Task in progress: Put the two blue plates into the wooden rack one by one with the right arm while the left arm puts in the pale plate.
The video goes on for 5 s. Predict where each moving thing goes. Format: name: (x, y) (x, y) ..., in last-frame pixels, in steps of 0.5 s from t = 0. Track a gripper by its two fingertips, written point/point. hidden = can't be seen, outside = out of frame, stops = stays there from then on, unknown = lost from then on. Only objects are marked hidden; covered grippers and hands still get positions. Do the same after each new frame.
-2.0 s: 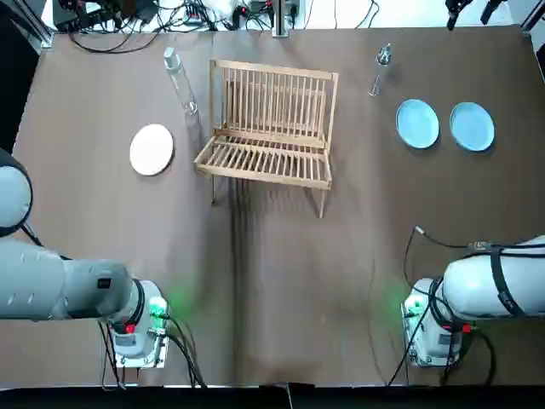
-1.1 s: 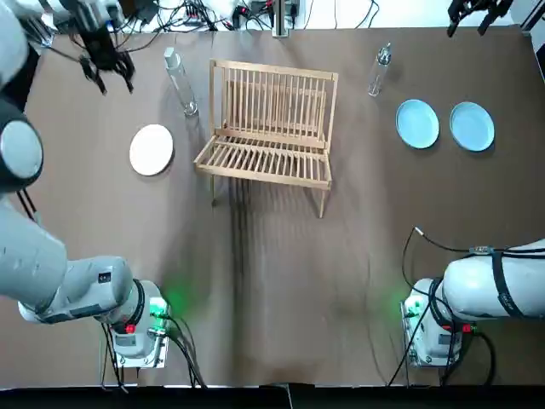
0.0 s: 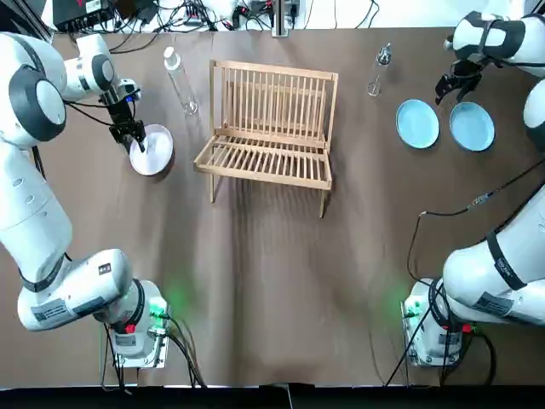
pale plate: (152, 150) (156, 150) (156, 145) (150, 122) (188, 135) (226, 147) (231, 148) (235, 147) stops
blue plate: (417, 124) (417, 124) (417, 124) (417, 128) (418, 127) (420, 127) (387, 132) (351, 136) (319, 142) (314, 149) (309, 156)
left gripper: (129, 154)/(143, 151) (136, 155)/(140, 155) (133, 147)/(137, 145) (122, 128)/(127, 127) (159, 138)/(163, 136) (196, 148)/(200, 145) (162, 112)/(175, 107) (123, 74)/(144, 66) (89, 40)/(118, 31) outside outside
right gripper: (437, 104)/(458, 101) (429, 117)/(449, 115) (431, 129)/(441, 128) (434, 130)/(436, 129) (439, 127)/(442, 127) (443, 125)/(447, 124) (412, 130)/(414, 131) (378, 136)/(379, 139) (347, 141)/(348, 147) (338, 144)/(344, 151) (330, 147)/(339, 155)

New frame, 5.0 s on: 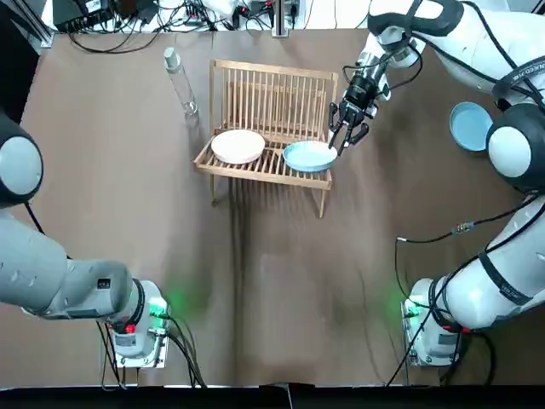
blue plate: (472, 126) (472, 126) (472, 126) (472, 126) (472, 126) (472, 126) (471, 126) (463, 128) (452, 131) (439, 130) (404, 132)
right gripper: (330, 147)/(339, 155) (345, 133)/(359, 143) (411, 107)/(426, 113) (457, 102)/(473, 105) (483, 125)/(499, 126) (485, 132)/(501, 135) (483, 132)/(493, 134) (480, 134)/(484, 134) (472, 133)/(475, 133) (464, 125)/(467, 126) (432, 124)/(435, 126)

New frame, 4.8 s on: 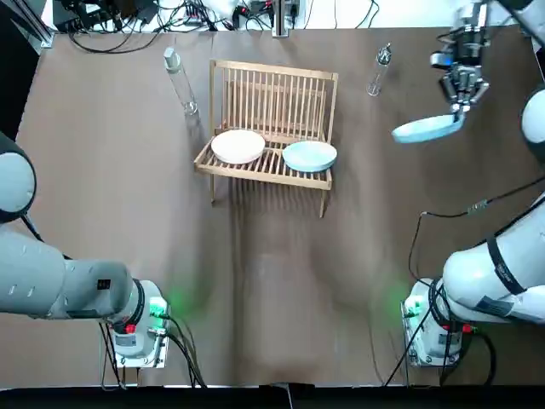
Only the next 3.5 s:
blue plate: (427, 129) (369, 138) (322, 147) (310, 151) stops
right gripper: (456, 118)/(458, 120) (398, 132)/(400, 136) (351, 145)/(352, 150) (338, 152)/(339, 157) (333, 152)/(338, 157) (340, 141)/(346, 145) (370, 108)/(378, 111) (400, 76)/(409, 78)

